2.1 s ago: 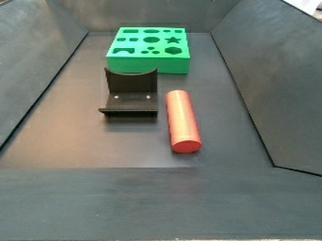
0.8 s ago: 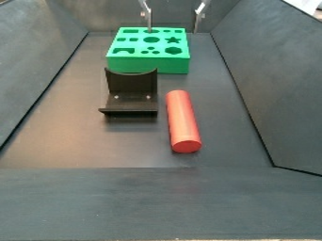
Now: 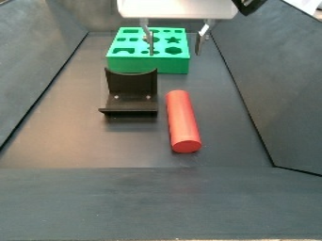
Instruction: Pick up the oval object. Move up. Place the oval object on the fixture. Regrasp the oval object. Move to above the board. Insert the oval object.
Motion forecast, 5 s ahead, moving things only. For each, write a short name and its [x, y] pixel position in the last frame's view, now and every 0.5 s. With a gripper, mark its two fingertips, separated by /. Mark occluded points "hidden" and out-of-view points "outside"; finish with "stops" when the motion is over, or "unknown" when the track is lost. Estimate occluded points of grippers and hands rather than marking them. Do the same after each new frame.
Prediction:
red oval peg: [183, 121] [183, 121] [183, 121] [182, 121] [182, 120] [184, 118] [186, 115] [188, 103] [190, 83] [194, 55] [179, 26]
gripper: [154, 54]/[193, 54] [155, 77]/[192, 77] [147, 96]/[184, 96] [162, 109]/[199, 110] [176, 112]/[192, 113] [179, 110]/[195, 111] [178, 107]/[194, 108] [178, 91]/[195, 92] [179, 74]/[197, 75] [181, 47]/[202, 48] [167, 18]/[187, 20]

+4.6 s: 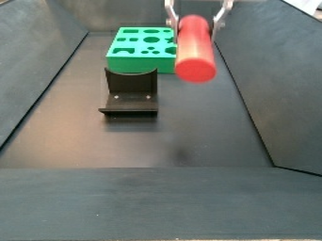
red oval peg: [195, 49] [175, 21] [157, 12] [143, 14] [133, 24] [131, 29] [133, 29] [134, 33] [134, 56] [133, 72] [132, 75]
gripper: [182, 41]/[203, 42] [164, 15]/[184, 16] [148, 7]/[168, 9] [134, 7]/[153, 9] [123, 18]/[141, 19] [123, 16]/[141, 17] [124, 14]/[142, 13] [125, 17]/[143, 16] [126, 45]/[142, 45] [127, 60]/[142, 60] [114, 47]/[150, 47]

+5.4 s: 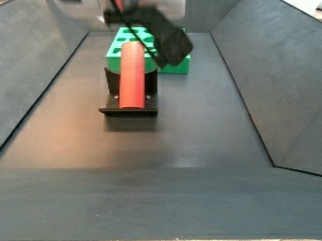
gripper: [110, 22]/[149, 23] [123, 16]/[163, 16] [146, 16]/[186, 16] [164, 32]/[200, 35] [167, 46]/[197, 53] [169, 48]/[193, 56] [172, 50]/[188, 57] [175, 52]/[181, 55] [172, 53]/[174, 53] [161, 54]/[160, 54] [151, 54]/[148, 54]

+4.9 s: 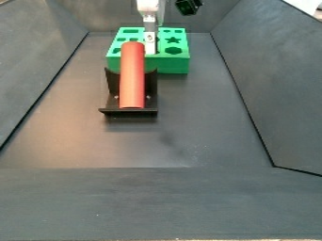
gripper: [153, 54]/[150, 54] [144, 54]/[140, 54] [138, 54]/[134, 54] [133, 54]/[127, 54] [133, 54]/[127, 54] [133, 54]/[127, 54] [133, 54]/[127, 54] [133, 54]/[127, 54] [133, 54]/[127, 54] [133, 54]/[127, 54] [130, 55]/[127, 55]

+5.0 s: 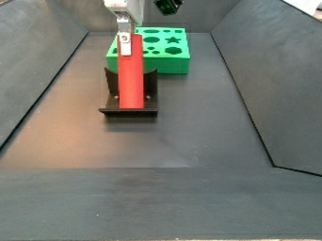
red oval peg: [131, 71] [132, 36] [130, 15] [134, 5] hidden hidden hidden hidden hidden hidden [168, 1]
gripper: [130, 55]/[127, 55] [129, 20]/[128, 15] outside outside outside outside outside outside outside outside outside

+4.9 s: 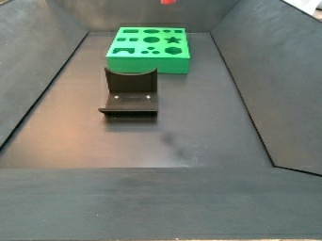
red oval peg: [169, 1] [167, 2] [166, 2] [165, 2] [161, 4] [154, 6] [151, 7] [148, 9] [149, 11] [151, 12] [153, 13]

